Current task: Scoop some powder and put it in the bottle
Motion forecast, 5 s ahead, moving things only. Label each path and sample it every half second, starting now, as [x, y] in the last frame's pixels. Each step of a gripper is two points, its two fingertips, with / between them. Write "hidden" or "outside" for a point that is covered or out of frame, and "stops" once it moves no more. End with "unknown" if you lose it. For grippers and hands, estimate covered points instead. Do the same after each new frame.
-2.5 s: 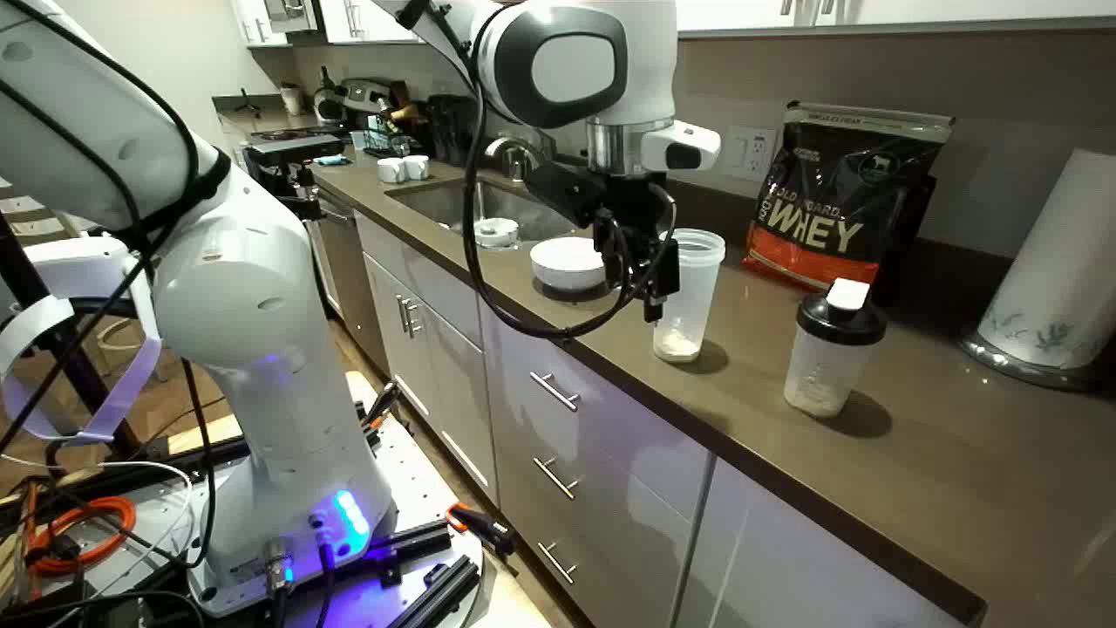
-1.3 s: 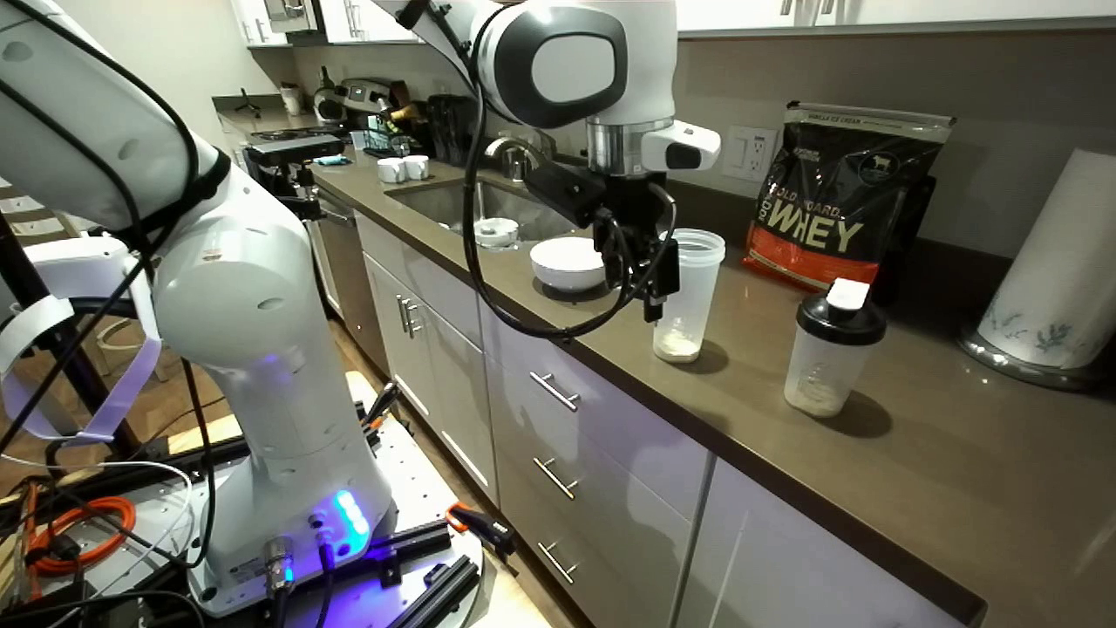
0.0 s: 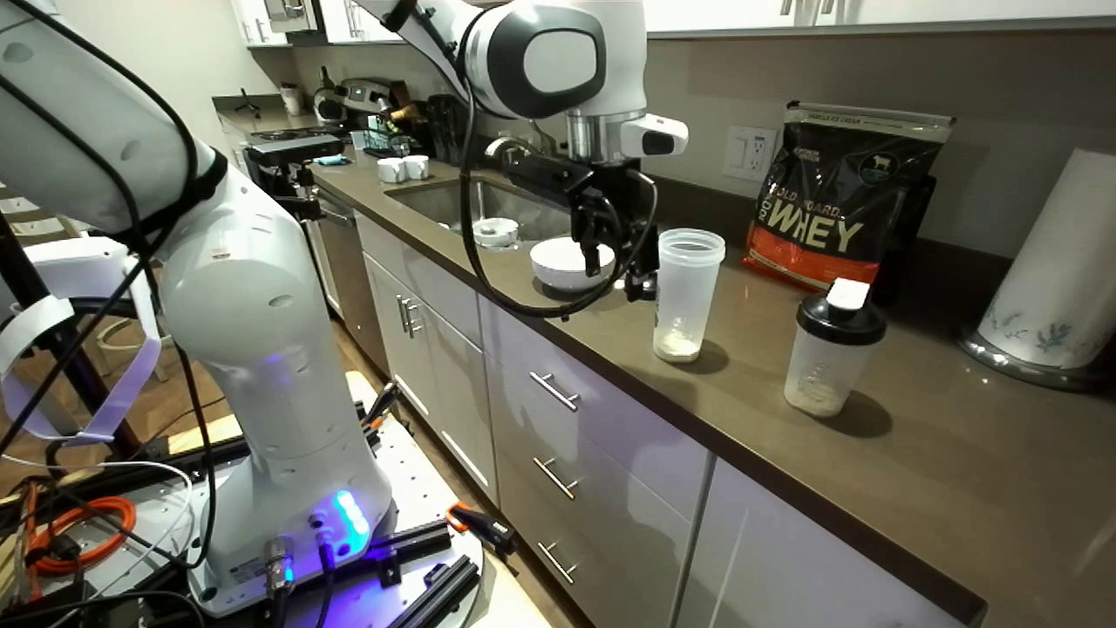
gripper: [634, 299]/[596, 277] [605, 285]/[561, 269] [596, 268]/[545, 252] [597, 266]/[547, 250] [597, 267]/[548, 254] [599, 265]/[551, 254] [605, 266]/[557, 254] [603, 262]/[556, 248] [598, 263]/[551, 249] [583, 268]/[537, 255] [577, 274]/[546, 267]

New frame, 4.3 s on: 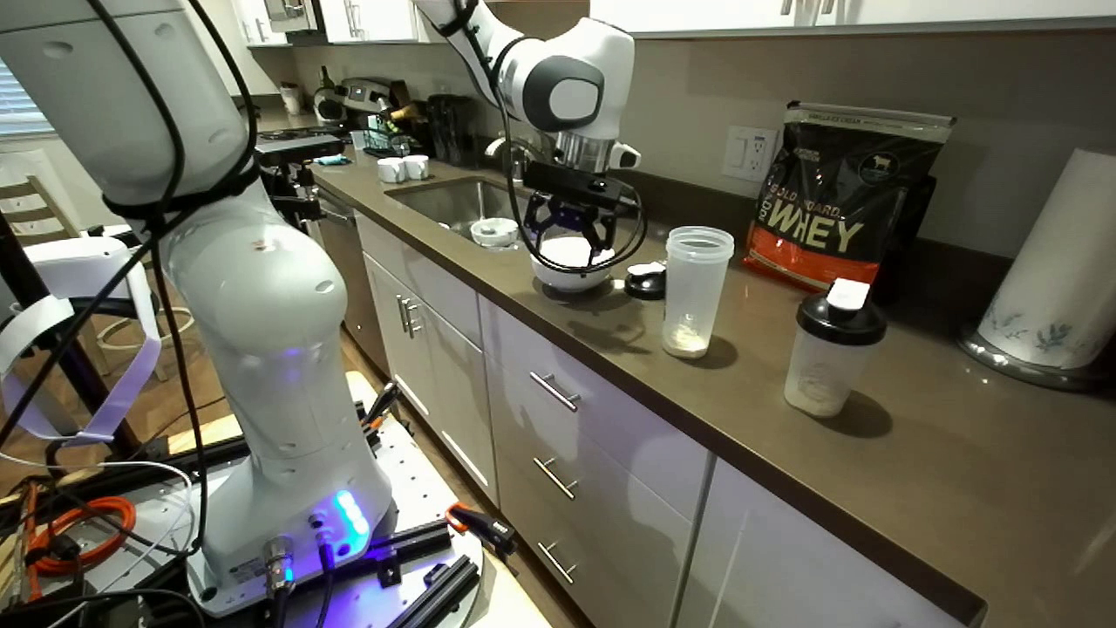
gripper: [587, 267]/[540, 254] [576, 272]/[541, 264] [596, 269]/[552, 259] [599, 266]/[554, 253] [591, 267]/[551, 252] [581, 272]/[555, 262] [572, 270]/[569, 268] [569, 268]/[568, 268] [565, 264]/[563, 264] [571, 260]/[569, 260] [573, 251]/[571, 250]

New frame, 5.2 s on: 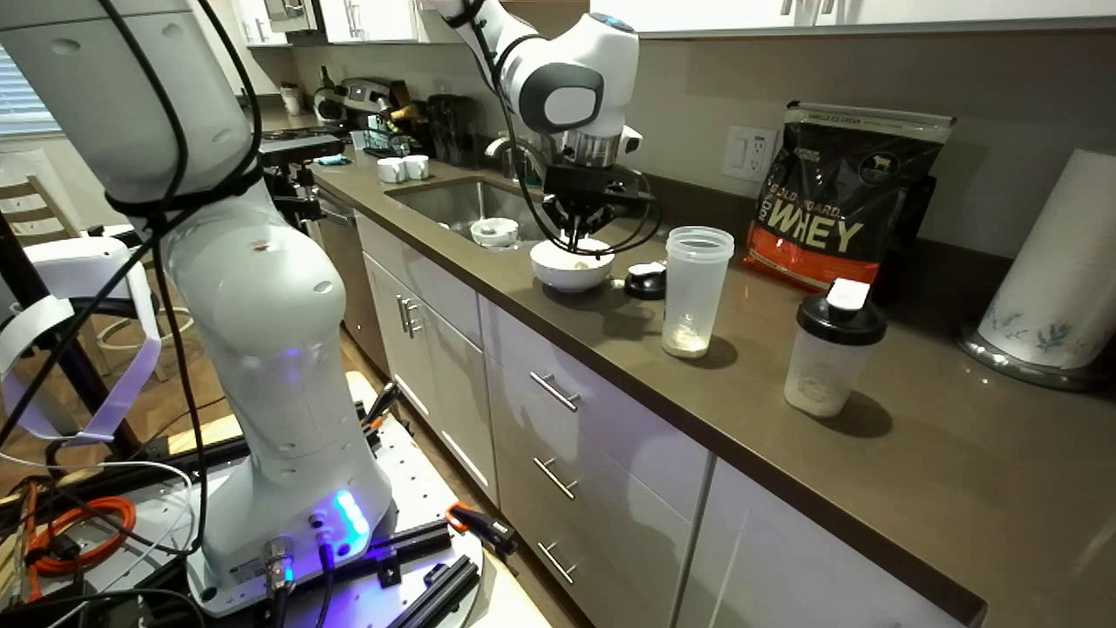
small plastic scoop: [586, 246] [597, 241] [606, 243] [610, 247] [606, 249] [598, 251] [597, 249] [601, 243] [605, 236] [605, 241] [605, 246]
gripper: [573, 248]/[571, 248] [588, 244]/[587, 244] [599, 247]/[597, 248] [605, 253]/[603, 254] [600, 257]/[599, 257] [591, 261]/[590, 261] [582, 263]/[581, 263] [587, 254]/[585, 254] [599, 245]/[598, 245] [594, 248]/[593, 249] [594, 260]/[593, 260]

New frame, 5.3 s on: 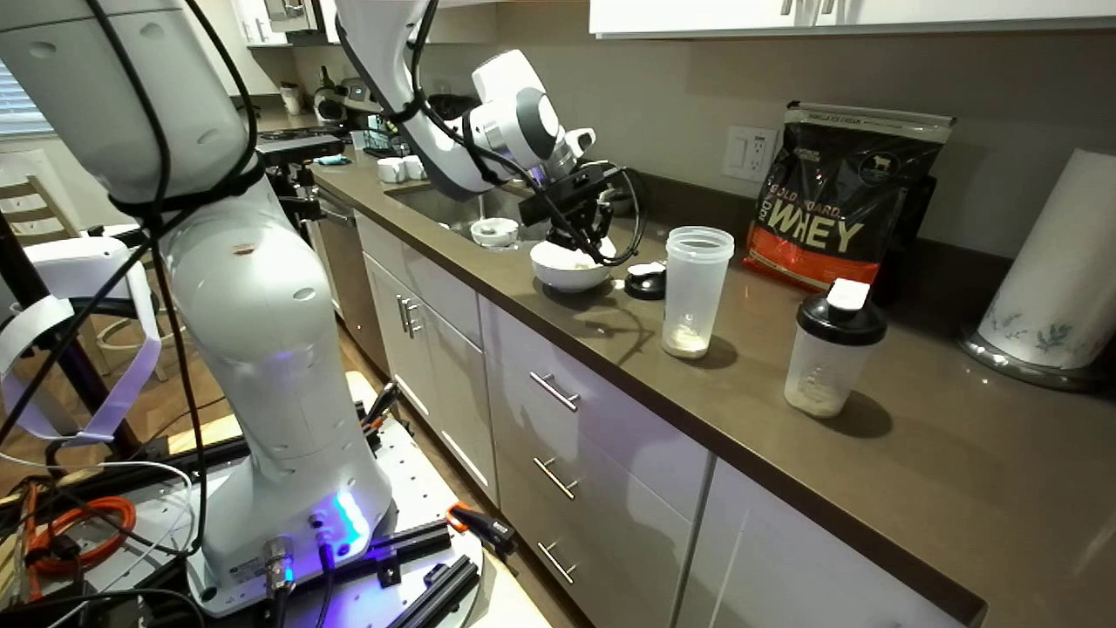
small plastic scoop: [605, 249] [614, 246] [621, 242] [623, 242] [624, 242] [618, 235] [608, 230] [599, 226] [594, 230] [589, 244] [585, 256]
gripper: [600, 260]/[599, 260] [618, 251]/[617, 252] [618, 257]/[617, 257] [621, 255]/[620, 256] [621, 257]/[620, 258] [617, 249]/[616, 250] [601, 242]/[600, 242] [594, 237]/[592, 237] [589, 242]/[587, 243] [584, 251]/[582, 251] [592, 249]/[569, 256]

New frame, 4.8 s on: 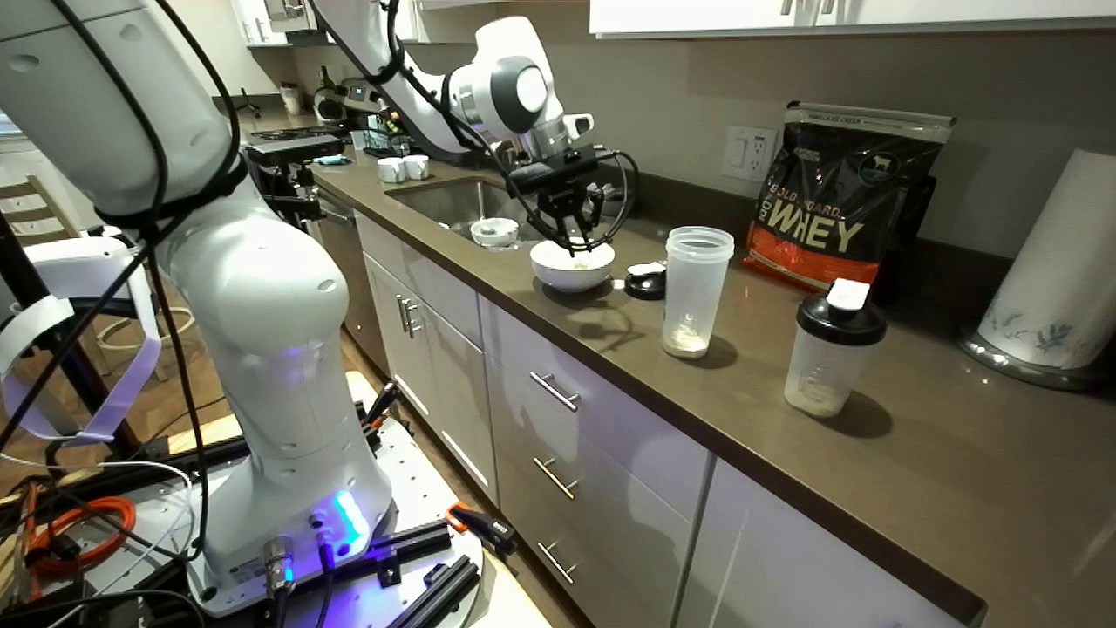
gripper: [589, 251]/[575, 255] [593, 249]/[565, 255] [590, 248]/[565, 253] [586, 247]/[562, 252] [583, 247]/[559, 251] [582, 250]/[558, 253] [578, 253]/[560, 256] [570, 255]/[569, 255] [575, 253]/[559, 255] [571, 256]/[558, 257] [567, 261]/[559, 261]

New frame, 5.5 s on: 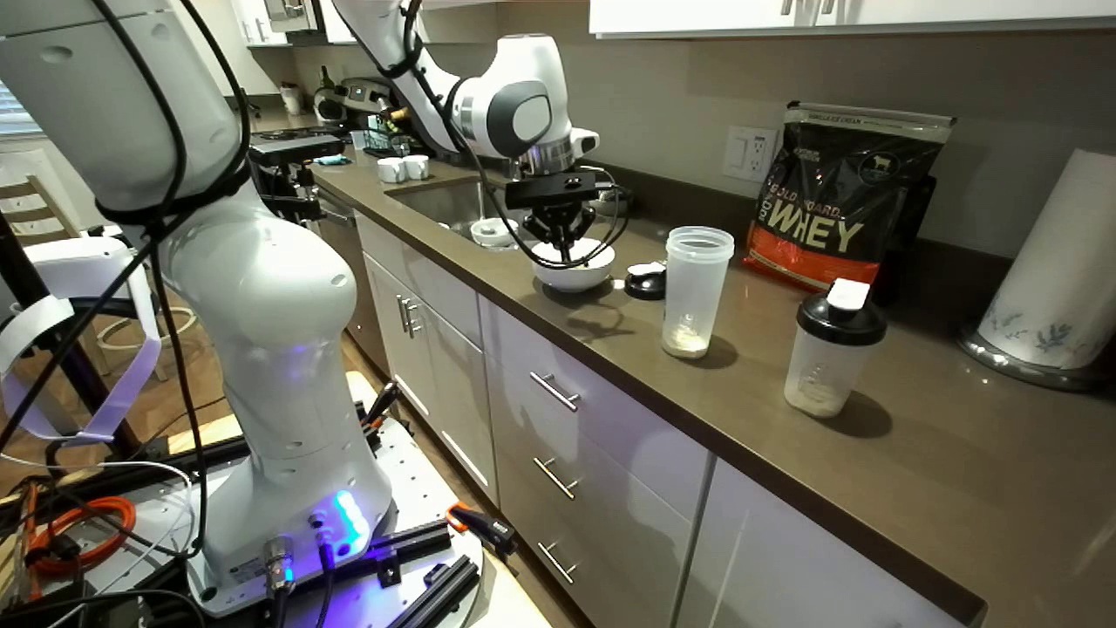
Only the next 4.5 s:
gripper: [567, 259]/[566, 260] [570, 256]/[569, 256] [573, 253]/[571, 253] [588, 243]/[587, 244] [591, 246]/[589, 246] [589, 254]/[588, 255] [569, 268]/[567, 268] stops

